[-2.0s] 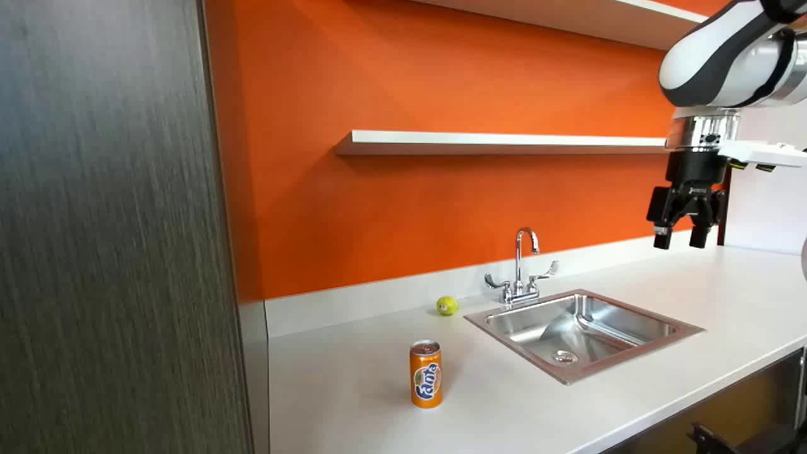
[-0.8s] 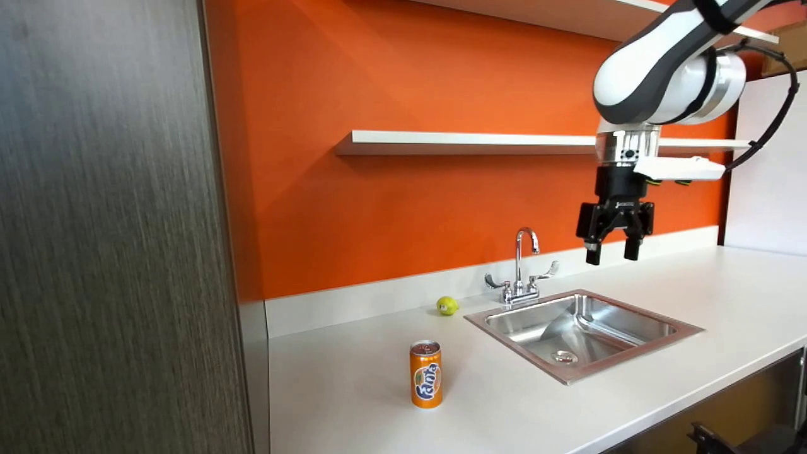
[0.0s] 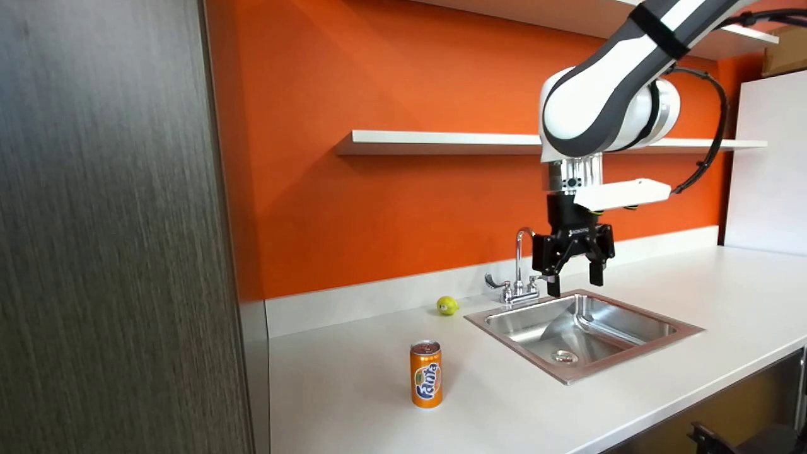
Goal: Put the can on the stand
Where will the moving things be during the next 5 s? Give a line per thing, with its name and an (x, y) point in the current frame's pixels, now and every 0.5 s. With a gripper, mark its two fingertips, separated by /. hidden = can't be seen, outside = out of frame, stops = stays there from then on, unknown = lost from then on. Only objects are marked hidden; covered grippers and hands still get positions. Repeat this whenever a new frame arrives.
gripper: (594, 284)/(557, 295) (575, 307)/(538, 319) (554, 325)/(519, 338) (539, 341)/(502, 357) (516, 347)/(478, 364) (498, 352)/(458, 368) (489, 364)/(449, 382) (477, 372)/(437, 392) (466, 375)/(425, 394) (457, 369)/(415, 386) (456, 360)/(415, 376)

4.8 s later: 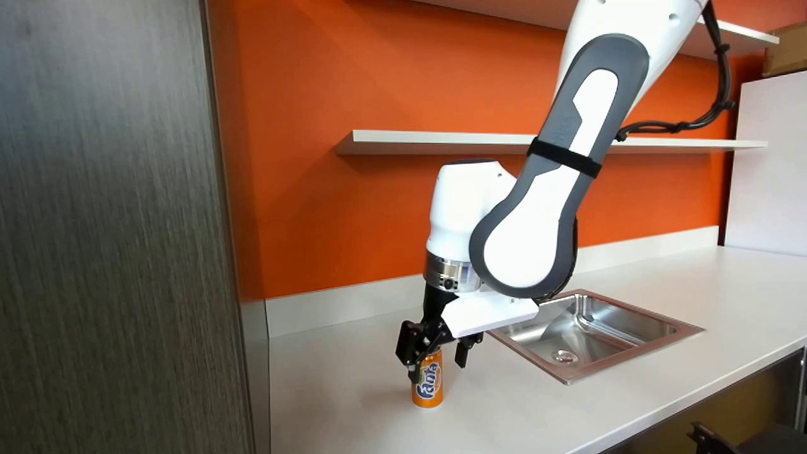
orange Fanta can: (426, 375) (426, 375) (426, 375) (426, 375) (426, 375) (425, 375) (429, 370) (446, 354) (472, 328) (497, 298) (507, 212)
gripper: (456, 363)/(415, 379) (454, 357)/(413, 373) (450, 355)/(410, 370) (445, 356)/(405, 372) (443, 359)/(403, 375) (439, 361)/(404, 376) (437, 362)/(411, 372) (457, 343)/(432, 351) (487, 326)/(462, 332) (510, 291)/(485, 297) (521, 206)/(497, 209)

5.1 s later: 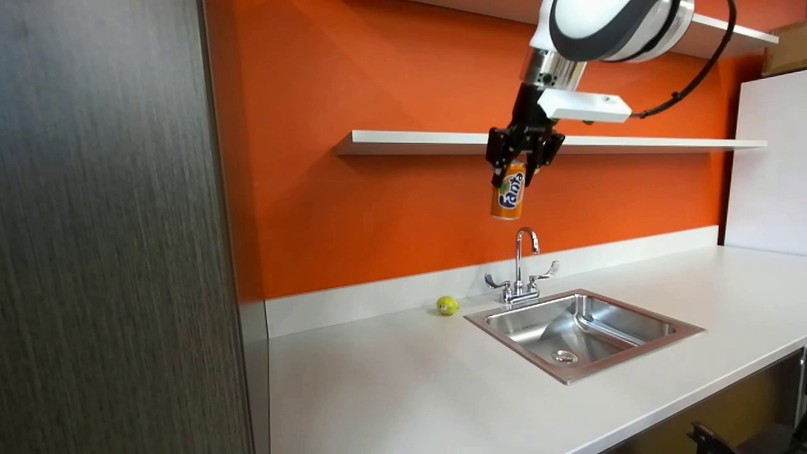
orange Fanta can: (509, 189) (503, 127) (485, 94) (464, 91) (454, 92) (449, 99) (446, 107) (445, 113) stops
gripper: (521, 184)/(497, 186) (518, 118)/(493, 115) (501, 87)/(477, 84) (477, 87)/(455, 84) (466, 87)/(444, 85) (462, 93)/(441, 93) (457, 104)/(436, 105) (456, 109)/(436, 110) (459, 108)/(432, 110) (467, 102)/(436, 103) (487, 97)/(455, 100)

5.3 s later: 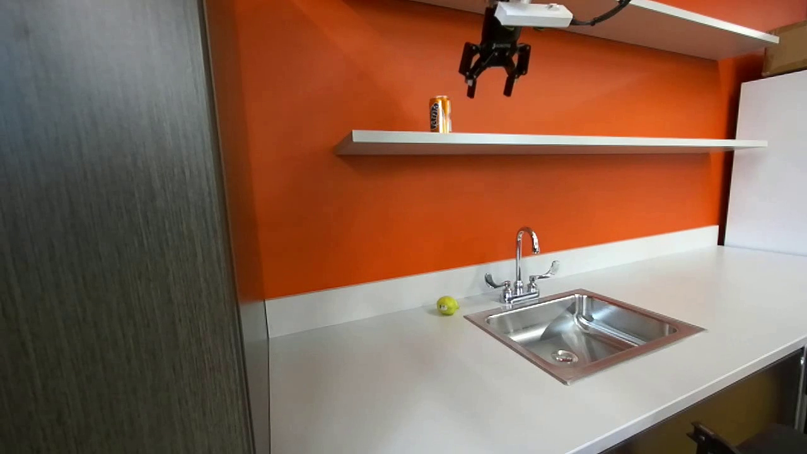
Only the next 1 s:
gripper: (505, 95)/(473, 98) (561, 121)/(527, 122) (595, 169)/(564, 176)

